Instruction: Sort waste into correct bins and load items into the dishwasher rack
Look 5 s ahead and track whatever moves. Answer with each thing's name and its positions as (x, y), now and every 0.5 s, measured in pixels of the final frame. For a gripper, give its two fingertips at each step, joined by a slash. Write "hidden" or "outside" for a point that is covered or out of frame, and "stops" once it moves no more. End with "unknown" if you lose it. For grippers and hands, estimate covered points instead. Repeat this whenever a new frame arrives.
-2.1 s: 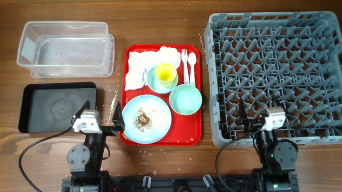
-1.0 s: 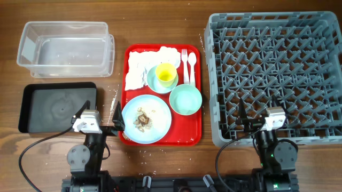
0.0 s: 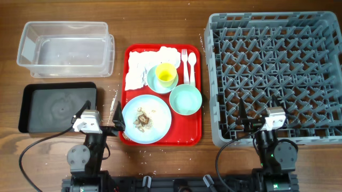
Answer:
large white napkin: (141, 69) (141, 69) (141, 69) (141, 69) (141, 69) (141, 69) (140, 69) (139, 69) (138, 70) (137, 68) (133, 61)
robot's left gripper: (90, 101)/(119, 102) (127, 104)/(137, 114) (111, 102)/(127, 104) (111, 74)/(133, 62) (110, 52)/(137, 43) (128, 52)/(148, 47) (133, 60)/(150, 56) (138, 57)/(148, 54) (139, 61)/(146, 59) (139, 55)/(141, 55) (138, 43)/(138, 43)

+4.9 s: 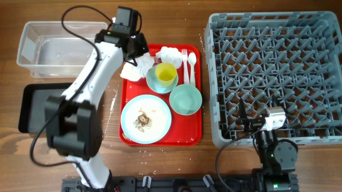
large white napkin: (137, 65) (116, 46) (78, 43) (87, 53) stops
red wrapper: (151, 60) (151, 60) (151, 60) (151, 60) (151, 60) (148, 58) (144, 54) (129, 53) (98, 57) (66, 60) hidden
robot's left gripper: (140, 49)/(140, 49) (108, 26)/(108, 26) (53, 34)/(68, 20) (117, 29)/(137, 19) (130, 54)/(146, 48) (139, 59)/(153, 54) (146, 58)/(146, 58) (111, 24)/(111, 24) (45, 30)/(57, 19) (72, 24)/(81, 17) (120, 71)/(122, 69)

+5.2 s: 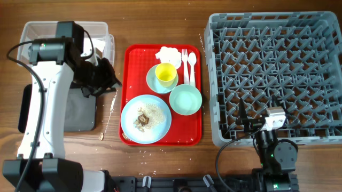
light blue plate: (146, 119) (146, 119) (146, 119) (146, 119) (146, 119) (145, 120) (142, 123) (142, 120) (141, 116) (137, 113) (110, 95)
rice and food scraps: (146, 118) (146, 118) hidden (146, 118) hidden (145, 119) (140, 121) (139, 119) (135, 114) (128, 109) (118, 103)
robot's left gripper: (116, 88)/(121, 85) (115, 114)/(144, 107) (147, 123)/(156, 121) (150, 118)/(163, 113) (160, 129)/(172, 130) (163, 132)/(169, 133) (166, 130)/(166, 130) (167, 123)/(167, 123) (164, 118)/(164, 118) (161, 115)/(161, 115) (135, 88)/(135, 88)

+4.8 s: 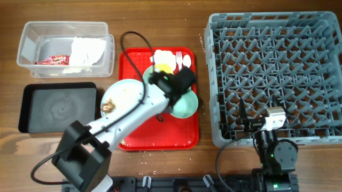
light blue plate: (127, 104) (85, 82) (68, 83) (58, 83) (54, 82) (55, 85) (57, 87) (78, 93) (121, 109) (141, 123) (142, 122)
rice and food scraps: (118, 103) hidden (70, 97) (63, 111) stops
robot's left gripper: (151, 104)/(151, 104) (105, 69)/(105, 69) (80, 63)/(80, 63) (51, 69)/(51, 69) (42, 70)/(42, 70) (38, 73)/(38, 73) (42, 78)/(41, 78) (51, 77)/(51, 77) (135, 93)/(135, 93) (164, 109)/(164, 109) (150, 112)/(167, 106)

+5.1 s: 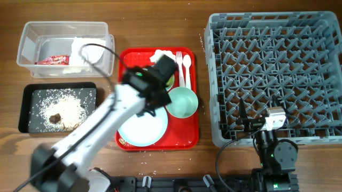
green bowl: (182, 102) (182, 102) (182, 102) (182, 102) (182, 102) (181, 102) (181, 101) (200, 90) (248, 63) (251, 65) (255, 69)
robot's left gripper: (144, 107)/(161, 100) (60, 112)/(73, 81) (54, 110)/(64, 78) (49, 111)/(55, 79) stops
robot's right gripper: (242, 99)/(273, 96) (240, 99)/(270, 96) (237, 108)/(236, 101) (197, 80)/(216, 82) (160, 105)/(182, 100) (161, 101)/(172, 98) (167, 104)/(168, 104) (169, 90)/(169, 90) (248, 53)/(248, 53) (248, 58)/(248, 58) (259, 59)/(259, 59)

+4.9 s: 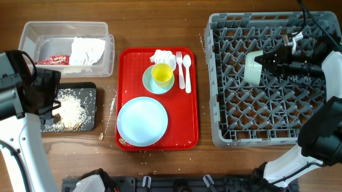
green bowl: (253, 68) (261, 72) (266, 89) stops
yellow cup: (162, 75) (162, 75) (162, 75) (162, 75) (162, 75) hidden (170, 63) (228, 48) (254, 45) (259, 50) (263, 55)
robot's right gripper: (257, 59)/(257, 59) (275, 65)/(277, 68) (283, 68)/(286, 71) (168, 69)/(186, 64) (146, 73)/(162, 66) (151, 74)/(156, 72) (154, 70)/(154, 69) (255, 30)/(255, 30) (250, 44)/(250, 44) (265, 43)/(266, 45) (296, 44)/(299, 48)

